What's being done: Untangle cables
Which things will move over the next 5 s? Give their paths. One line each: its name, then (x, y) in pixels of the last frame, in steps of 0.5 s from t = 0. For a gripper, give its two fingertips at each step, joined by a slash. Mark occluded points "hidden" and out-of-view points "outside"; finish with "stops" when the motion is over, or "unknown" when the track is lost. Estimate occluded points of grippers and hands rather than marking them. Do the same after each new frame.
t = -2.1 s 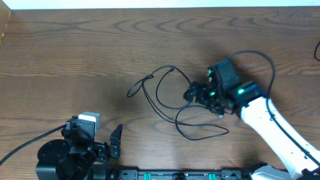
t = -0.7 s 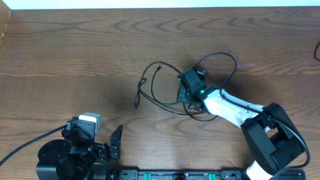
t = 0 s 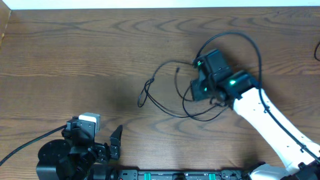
black USB cable: (178, 94) (180, 93) (180, 93) (183, 91) (189, 91) (198, 69) (202, 84) (203, 83) stops
robot's right gripper: (194, 91)/(194, 91) (172, 117)/(190, 102) (174, 114)/(188, 97) (180, 108)/(182, 106) (179, 104)/(179, 104) (194, 69)/(194, 69) (192, 96)/(193, 96) (184, 109)/(201, 97) (185, 107)/(203, 94) (183, 101)/(201, 87) (185, 102)/(201, 87)

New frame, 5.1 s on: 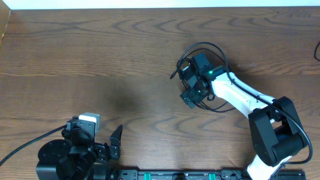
black USB cable: (205, 82) (204, 82) (204, 83) (205, 84) (204, 85) (203, 76) (213, 64) (212, 69) (205, 78) (205, 80) (211, 72)
robot's right gripper: (185, 101)/(201, 86) (188, 110)/(203, 96) (192, 114)/(206, 100) (194, 112)/(200, 105) (196, 108)/(196, 108) (186, 85)/(186, 85) (210, 43)/(210, 43) (193, 94)/(193, 94) (192, 101)/(199, 95) (195, 101)/(195, 101) (188, 88)/(188, 88)

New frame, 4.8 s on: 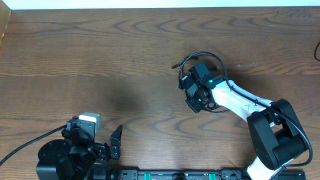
black USB cable: (205, 82) (220, 57) (236, 40) (248, 37) (249, 37) (250, 37) (250, 37) (250, 37) (253, 35) (265, 32) (267, 31)
robot's right gripper: (192, 103)/(192, 103) (200, 41)/(200, 41) (275, 6)/(275, 6) (248, 38)/(263, 34) (235, 21)/(258, 13) (208, 51)/(208, 51) (191, 82)/(191, 82) (197, 87)/(197, 87) (210, 69)/(210, 69) (244, 45)/(244, 45) (251, 46)/(251, 46)

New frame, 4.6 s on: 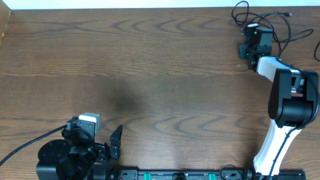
black USB cable: (267, 31) (267, 31) (267, 30) (267, 29) (265, 26) stops
robot's right gripper: (249, 43)/(249, 43) (255, 43)/(255, 43) (264, 68)/(264, 68) (267, 72)/(267, 72) (267, 45)/(267, 45) (263, 41)/(263, 41) (299, 13)/outside outside (318, 80)/outside (298, 110)/outside (285, 114)/outside

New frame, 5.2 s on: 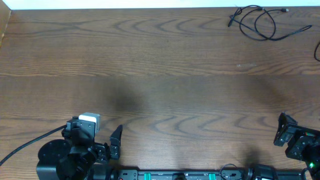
robot's right gripper: (281, 114)/outside (272, 108)/(309, 113) (239, 90)/(265, 85) (230, 89)/(252, 80) (231, 97)/(256, 84) (232, 103)/(258, 90) (233, 109)/(260, 95) (233, 111)/(262, 97) (231, 112)/(258, 99) (232, 112)/(260, 101) (234, 110)/(262, 102)

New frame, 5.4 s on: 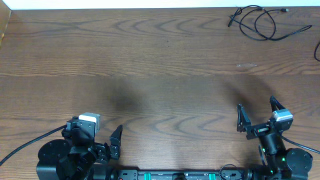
robot's right gripper: (239, 104)/(268, 98) (238, 100)/(266, 94) (237, 101)/(264, 97) (237, 101)/(264, 97) (237, 101)/(265, 96) (238, 100)/(266, 94) (238, 100)/(266, 95) (237, 101)/(264, 96) (239, 99)/(268, 95) stops

